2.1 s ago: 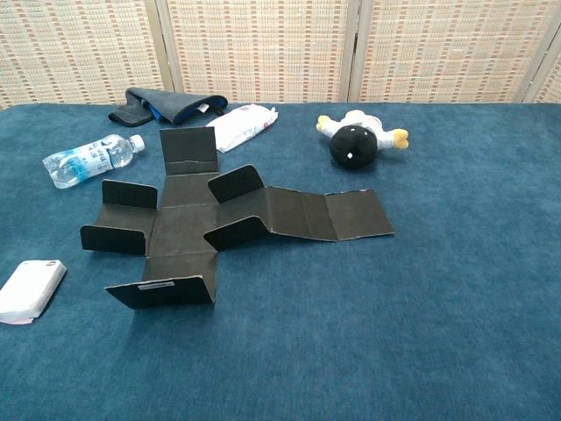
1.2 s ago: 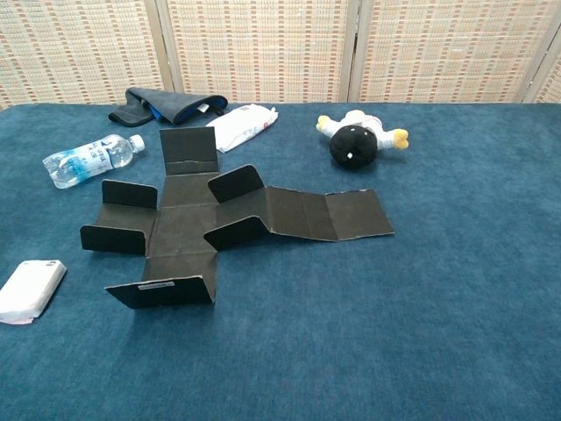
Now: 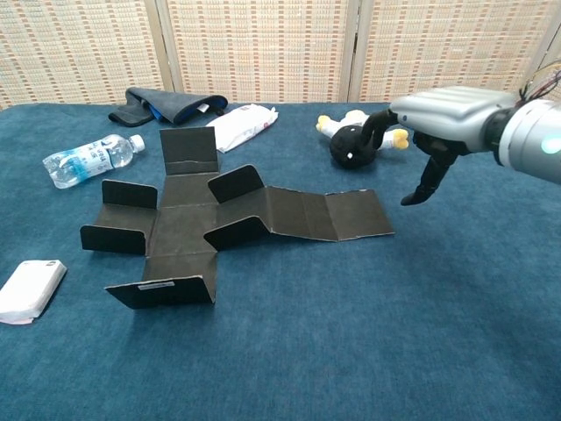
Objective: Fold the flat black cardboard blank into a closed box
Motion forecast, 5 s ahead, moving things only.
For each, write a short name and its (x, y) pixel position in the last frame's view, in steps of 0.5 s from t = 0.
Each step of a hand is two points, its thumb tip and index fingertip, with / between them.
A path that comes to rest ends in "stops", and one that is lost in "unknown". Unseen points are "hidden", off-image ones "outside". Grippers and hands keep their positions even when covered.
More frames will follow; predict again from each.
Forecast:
black cardboard box blank: (216, 221) (216, 221) (216, 221) (215, 221) (214, 222) (212, 223) (212, 223) (218, 217) (230, 215) (238, 215) (245, 214)
left robot hand: outside outside outside outside outside outside outside outside (7, 186)/(39, 122) (41, 204)/(77, 127) (95, 225)/(134, 144)
right robot hand: (402, 203)/(363, 143) (359, 215)/(318, 151) (327, 233)/(292, 169) (317, 241)/(284, 180) (311, 243)/(277, 183) (307, 246)/(273, 188) (309, 246)/(277, 190) (313, 238)/(282, 183) (317, 229)/(286, 172) (324, 226)/(291, 167) (332, 226)/(299, 168)

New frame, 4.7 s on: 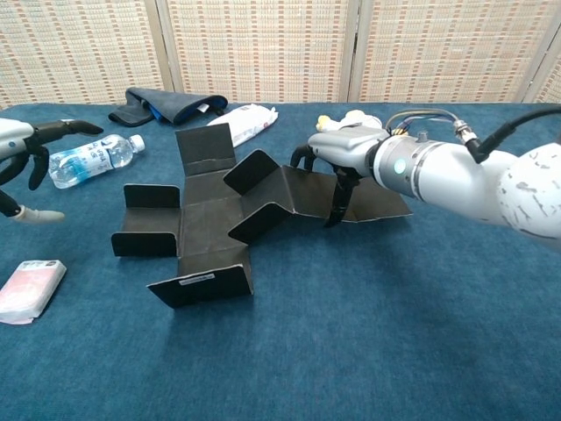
black cardboard box blank: (241, 215) (248, 214) (251, 214) (254, 213) (254, 214) (255, 214) (252, 214) (248, 214) (245, 217) (238, 217) (236, 217)
left robot hand: (63, 216)/(102, 131) (116, 232)/(156, 153) (132, 235)/(175, 158) (143, 233)/(184, 159) (136, 232)/(173, 161) (150, 234)/(185, 157) (157, 233)/(189, 154) (161, 232)/(191, 153) (165, 230)/(193, 157) (173, 232)/(199, 160) (179, 232)/(205, 165)
right robot hand: (327, 225)/(294, 167) (335, 226)/(302, 168) (336, 227)/(305, 169) (337, 228)/(308, 170) (336, 229)/(306, 171) (332, 227)/(302, 168) (324, 221)/(288, 163) (316, 215)/(273, 157) (307, 210)/(254, 154) (299, 208)/(238, 156) (298, 203)/(233, 155)

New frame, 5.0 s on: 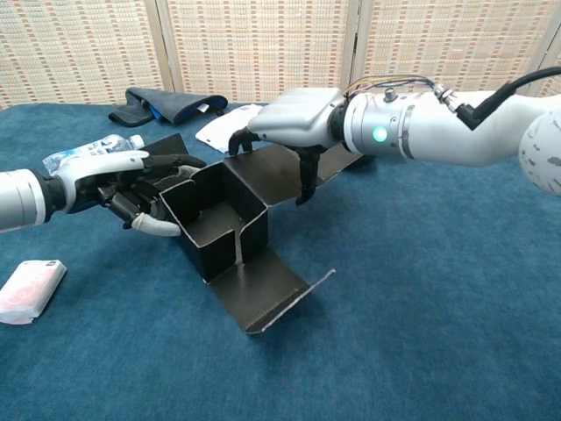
black cardboard box blank: (236, 217) (232, 217) (231, 218) (231, 216) (230, 216) (231, 218) (224, 213) (198, 183) (173, 153) (163, 134) (167, 127)
left robot hand: (179, 232)/(205, 165) (185, 235)/(206, 168) (195, 232)/(206, 167) (198, 230)/(202, 168) (198, 228)/(202, 171) (199, 222)/(202, 172) (188, 216)/(191, 168) (159, 182)/(159, 147) (131, 148)/(130, 127) (119, 120)/(118, 112) (125, 111)/(123, 105)
right robot hand: (298, 203)/(233, 155) (293, 202)/(224, 156) (288, 199)/(217, 156) (286, 197)/(215, 154) (290, 197)/(221, 153) (289, 196)/(232, 159) (291, 188)/(217, 122) (321, 175)/(256, 90) (344, 169)/(288, 65) (320, 167)/(273, 53) (284, 148)/(225, 19)

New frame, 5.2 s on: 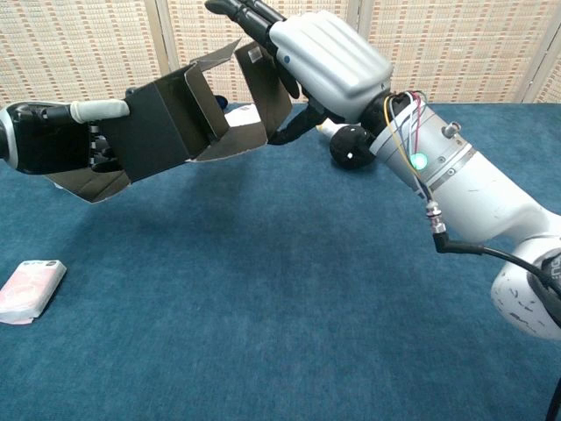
black cardboard box blank: (168, 124) (170, 137) (184, 182) (185, 189) (189, 198) (194, 209) (195, 213) stops
left robot hand: (128, 108)/(124, 102) (137, 131)/(137, 114) (157, 189)/(160, 154) (162, 198)/(166, 160) (168, 216)/(174, 168) (174, 228)/(180, 174) (178, 235)/(183, 179) (176, 241)/(184, 181) (178, 242)/(185, 180) (178, 244)/(186, 182) (178, 246)/(187, 184)
right robot hand: (269, 141)/(206, 5) (253, 142)/(191, 11) (261, 190)/(188, 88) (255, 203)/(183, 107) (254, 222)/(189, 150) (257, 234)/(196, 175) (259, 242)/(207, 185) (261, 242)/(211, 197) (255, 242)/(207, 196) (251, 239)/(205, 196) (247, 235)/(204, 195)

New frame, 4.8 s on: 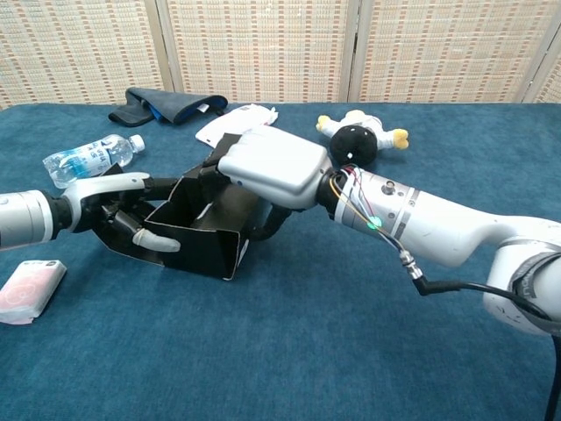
left robot hand: (179, 246)/(187, 184) (178, 246)/(187, 184) (174, 247)/(184, 182) (173, 246)/(182, 182) (170, 243)/(181, 179) (167, 241)/(181, 175) (147, 237)/(174, 167) (130, 214)/(154, 142) (121, 202)/(144, 128) (121, 205)/(145, 130) (115, 206)/(141, 132)
right robot hand: (249, 236)/(206, 195) (244, 234)/(201, 195) (243, 235)/(211, 203) (245, 236)/(213, 203) (249, 232)/(216, 190) (253, 219)/(206, 174) (260, 208)/(209, 160) (293, 232)/(260, 157) (297, 250)/(282, 164) (265, 254)/(265, 177) (242, 251)/(253, 174)

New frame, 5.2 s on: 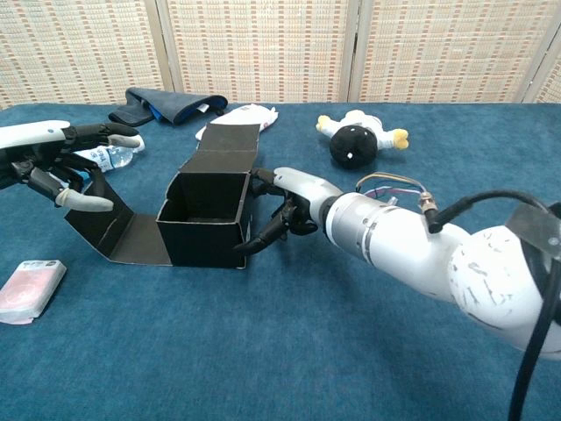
black cardboard box blank: (190, 208) (185, 204) (190, 196) (219, 153) (216, 126) (203, 128) (199, 154) (197, 168) stops
left robot hand: (112, 206)/(139, 132) (110, 205)/(136, 132) (90, 168)/(107, 94) (67, 144)/(67, 68) (91, 146)/(85, 65) (137, 135)/(128, 46) (140, 143)/(141, 46) (139, 161)/(164, 66) (141, 173)/(179, 105) (141, 187)/(181, 142) (144, 198)/(171, 157)
right robot hand: (233, 251)/(249, 173) (228, 246)/(243, 172) (231, 234)/(249, 167) (258, 187)/(282, 132) (255, 161)/(286, 124) (233, 170)/(266, 129) (230, 186)/(258, 140) (229, 199)/(253, 148) (227, 201)/(250, 148) (224, 201)/(245, 147) (222, 197)/(242, 143)

